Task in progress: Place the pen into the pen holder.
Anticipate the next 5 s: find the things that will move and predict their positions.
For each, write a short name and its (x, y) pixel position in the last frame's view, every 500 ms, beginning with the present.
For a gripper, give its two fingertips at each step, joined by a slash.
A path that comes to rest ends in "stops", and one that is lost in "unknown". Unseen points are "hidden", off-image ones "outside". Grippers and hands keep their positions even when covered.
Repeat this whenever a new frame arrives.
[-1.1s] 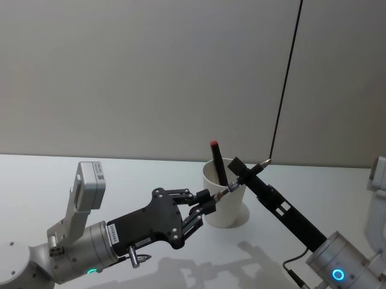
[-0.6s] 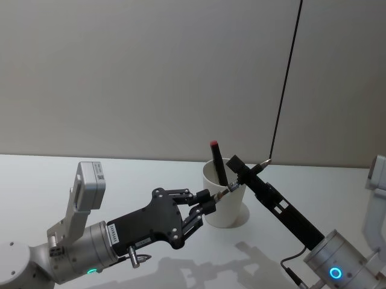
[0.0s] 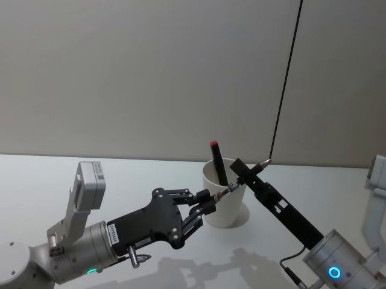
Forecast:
black and clear ballpoint pen: (229, 189) (229, 189) (229, 189) (230, 187) (245, 174) (264, 147) (259, 137) (246, 143) (238, 158) (241, 178) (239, 179)
left gripper: (209, 193)/(215, 205) (209, 193)/(215, 205) (206, 185)/(221, 214) (202, 180)/(224, 222) stops
right gripper: (234, 162)/(238, 169) (235, 163)/(237, 167) (235, 163)/(237, 167) (237, 161)/(239, 165) (250, 149)/(254, 152) (267, 125)/(273, 126) (261, 115)/(269, 116) (246, 122)/(255, 121) (235, 132)/(245, 130) (226, 136)/(246, 132) (224, 136)/(255, 132)

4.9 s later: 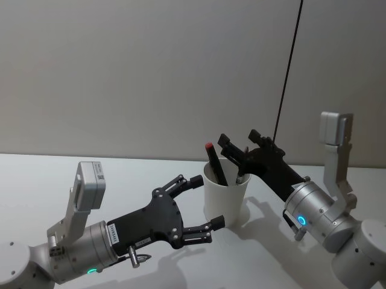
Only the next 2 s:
left gripper: (202, 180)/(224, 222) (202, 180)/(224, 222) (194, 179)/(219, 216) (182, 177)/(211, 210) (165, 175)/(197, 204)
right gripper: (221, 137)/(252, 132) (235, 131)/(267, 128) (241, 149)/(275, 146) (249, 169)/(286, 164) (261, 192)/(301, 184)

